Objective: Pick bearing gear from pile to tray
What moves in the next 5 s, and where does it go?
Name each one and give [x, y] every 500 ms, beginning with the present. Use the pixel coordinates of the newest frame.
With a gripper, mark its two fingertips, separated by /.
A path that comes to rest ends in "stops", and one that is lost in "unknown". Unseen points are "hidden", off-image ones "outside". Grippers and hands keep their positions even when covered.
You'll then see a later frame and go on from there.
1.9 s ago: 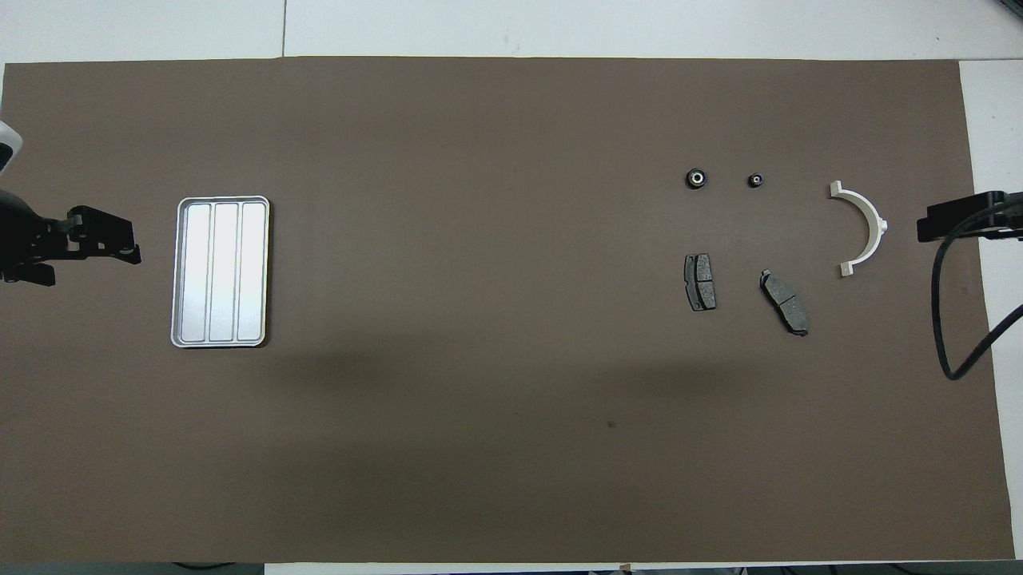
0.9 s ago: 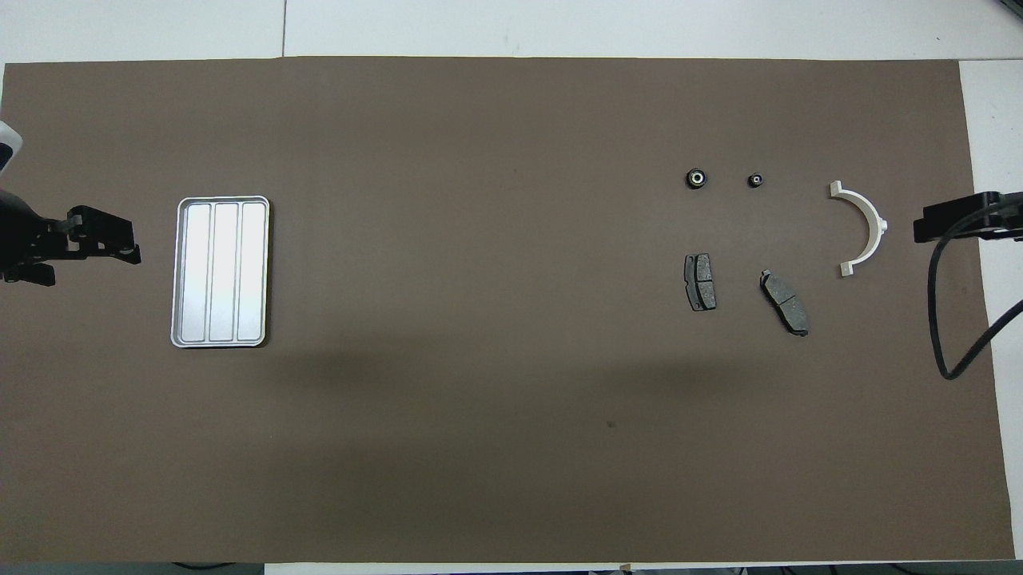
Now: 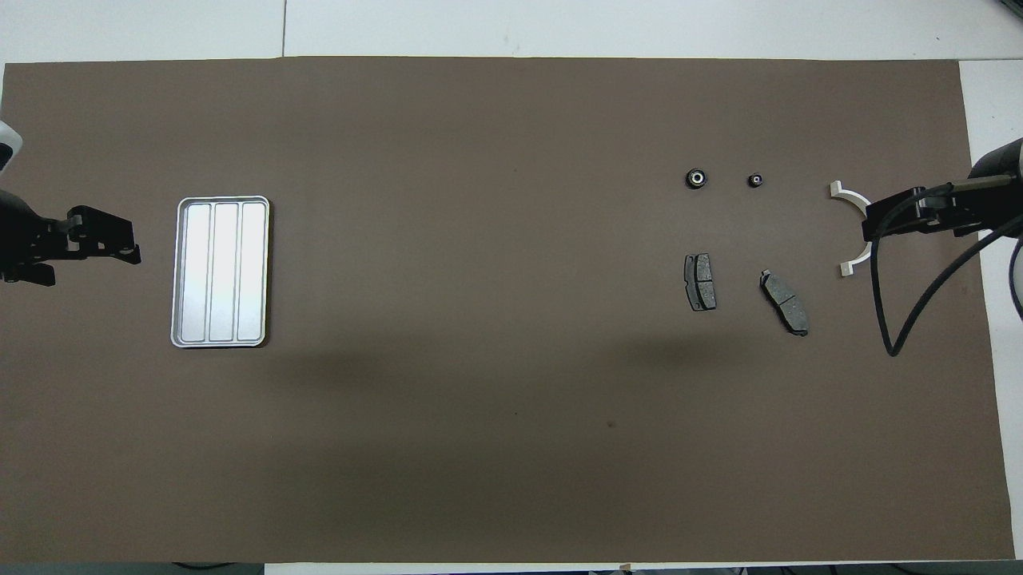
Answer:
robot's right gripper: [956, 226]/[871, 231] [951, 226]/[867, 231] [930, 212]/[845, 220] [892, 215]/[813, 224] [832, 197]/[764, 204] [765, 184]/[705, 190] [759, 182]/[703, 185] [745, 186]/[690, 185] [737, 180]/[683, 179] [732, 181]/[682, 179] [722, 186]/[677, 183]

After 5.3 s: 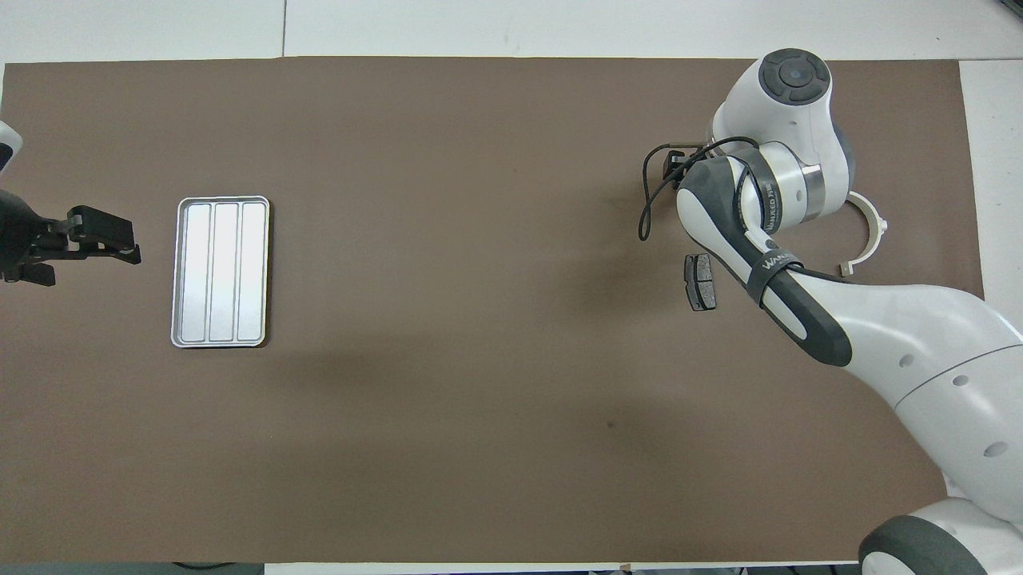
robot's right gripper: [722, 186]/[677, 183] [708, 182]/[688, 180] [707, 182]/[687, 180] [632, 190]/[610, 184] [505, 242]/[487, 229] [457, 279]/[441, 265] [457, 280]/[441, 267] [458, 283]/[438, 265] [478, 268]/[436, 230] [575, 209]/[518, 170] [704, 165]/[636, 145]

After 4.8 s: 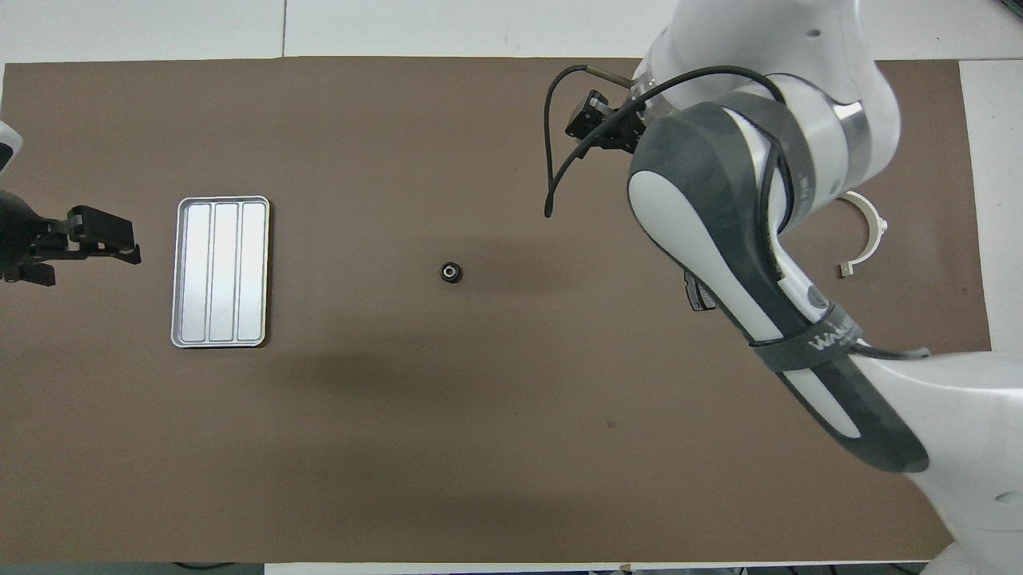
larger black bearing gear: [451, 272] [451, 272] [451, 272] [451, 272] [451, 272] [451, 272] [451, 272] [451, 272] hidden hidden [277, 268]
robot's left gripper: [129, 253]/[48, 274] [129, 253]/[48, 274] [178, 247]/[97, 264] [315, 241]/[247, 268] [434, 254]/[379, 282] [463, 257]/[415, 285] [460, 252]/[421, 275] [460, 253]/[425, 275] [457, 258]/[433, 273] [445, 260]/[427, 271] [293, 256]/[271, 263]
robot's right gripper: [648, 185]/[583, 153] [765, 148]/[696, 143] [798, 147]/[734, 151] [800, 155]/[741, 157] [794, 168]/[738, 167] [788, 178]/[733, 177] [781, 188]/[732, 187] [782, 188]/[737, 188] [776, 188]/[742, 188] [775, 188]/[752, 187] [774, 187]/[761, 187]

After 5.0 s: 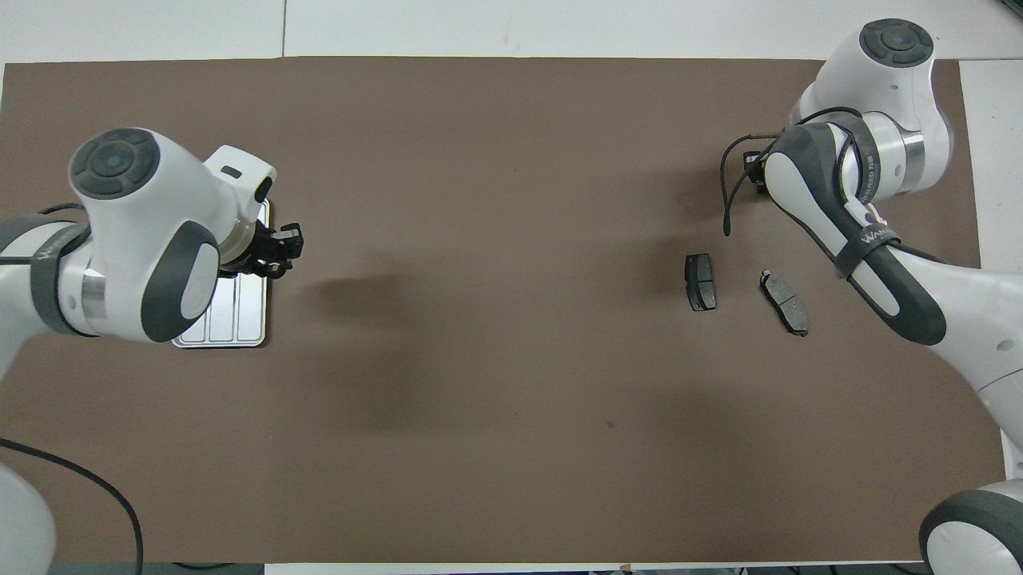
larger black bearing gear: [277, 268] [211, 289] [214, 294] [215, 299] [218, 302] [219, 303] [220, 303] [221, 303] [221, 303] [221, 303] hidden
robot's left gripper: [280, 260]/[257, 267] [220, 280]/[198, 284] [223, 285]/[201, 286] [224, 293]/[203, 294] [224, 294]/[203, 296] [226, 297]/[206, 298] [240, 294]/[188, 298] [237, 261]/[180, 270] [253, 246]/[193, 260] [308, 245]/[249, 266] [429, 261]/[377, 288]
robot's right gripper: [774, 187]/[761, 187] [774, 189]/[761, 189] [742, 204]/[728, 203] [640, 222]/[626, 217] [521, 257]/[508, 248] [456, 286]/[446, 277] [438, 301]/[429, 292] [439, 300]/[429, 291] [456, 288]/[421, 252] [530, 217]/[474, 177] [715, 152]/[635, 145]

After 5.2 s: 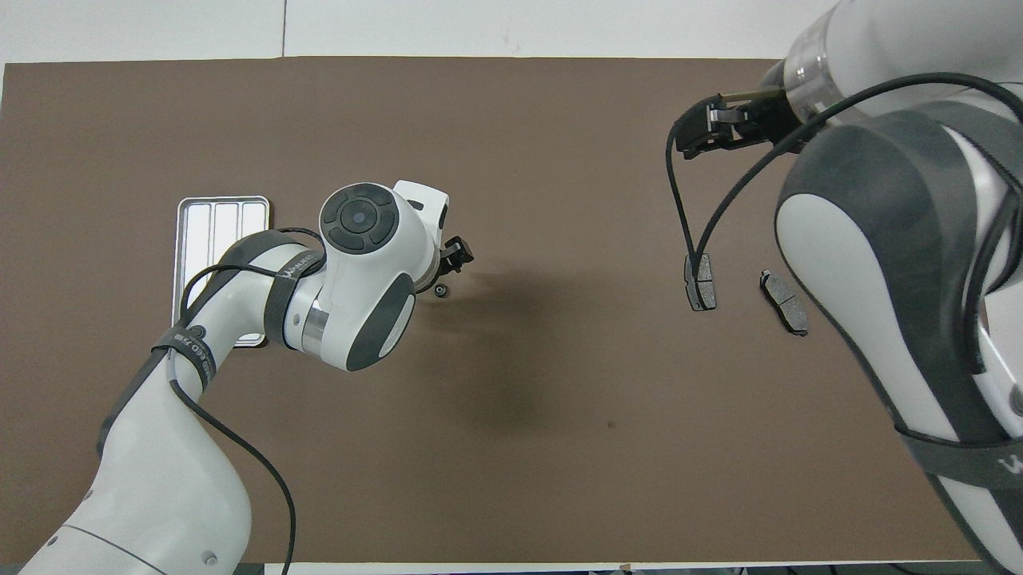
smaller black bearing gear: [441, 291] hidden hidden hidden hidden hidden hidden hidden hidden [225, 252] [225, 252]
robot's left gripper: [449, 262]/[399, 288] [448, 262]/[408, 280] [452, 271]/[415, 284] [454, 278]/[421, 290] [446, 281]/[432, 285] [353, 265]/[339, 269] [235, 256]/[220, 258] [220, 244]/[205, 247] [229, 248]/[215, 250] [238, 247]/[201, 252] [204, 233]/[143, 242]
robot's right gripper: [774, 145]/[691, 149] [888, 167]/[802, 183] [951, 186]/[862, 201] [974, 199]/[886, 208] [978, 204]/[889, 206] [977, 205]/[888, 206] [978, 203]/[889, 207] [977, 204]/[888, 208] stops

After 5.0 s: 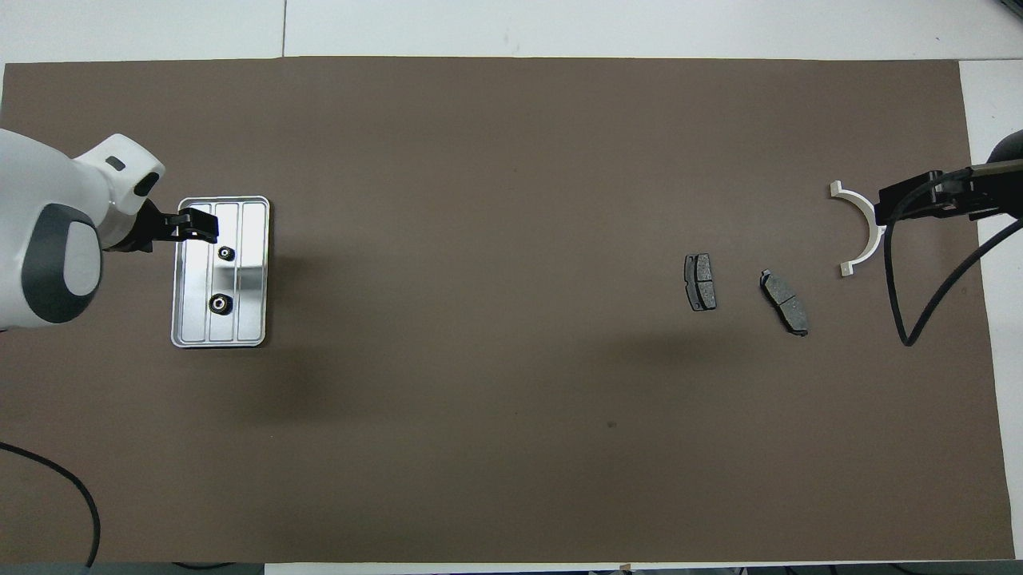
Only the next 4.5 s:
robot's left gripper: [208, 234]/[148, 243] [134, 234]/[60, 235] [112, 238]/[32, 238] [105, 232]/[24, 232] [130, 223]/[49, 223] [139, 218]/[58, 218] [138, 225]/[56, 225] [137, 245]/[55, 247] [133, 231]/[50, 235] [132, 256]/[50, 262]

